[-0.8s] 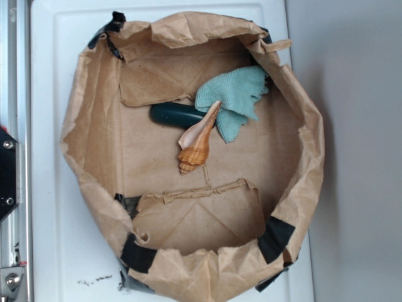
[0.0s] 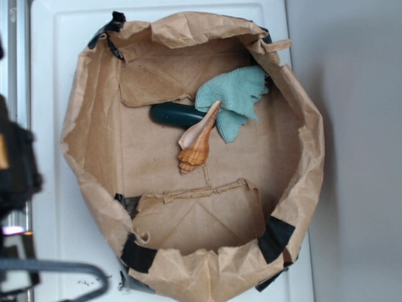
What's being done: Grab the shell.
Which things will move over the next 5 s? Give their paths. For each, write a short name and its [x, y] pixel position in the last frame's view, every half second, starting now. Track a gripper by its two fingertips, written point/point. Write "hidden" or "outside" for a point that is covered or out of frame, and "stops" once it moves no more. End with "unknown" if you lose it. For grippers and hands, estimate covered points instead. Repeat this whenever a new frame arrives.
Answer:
orange spiral conch shell: [197, 140] [197, 140] hidden hidden [197, 140] [197, 140] [178, 162] [176, 165] [173, 165] [166, 155] [162, 148]
dark green oblong case: [182, 116] [182, 116] hidden hidden [182, 116] [182, 116] [156, 147] [148, 152] [142, 158] stops
black robot gripper: outside [92, 186]/[105, 236] [141, 173]/[157, 223] [182, 127]/[202, 176] [200, 101]/[220, 145] [181, 111]/[202, 151] [181, 120]/[202, 154] [186, 134]/[200, 155] [188, 139]/[197, 152] [186, 130]/[195, 143] [185, 124]/[194, 138]

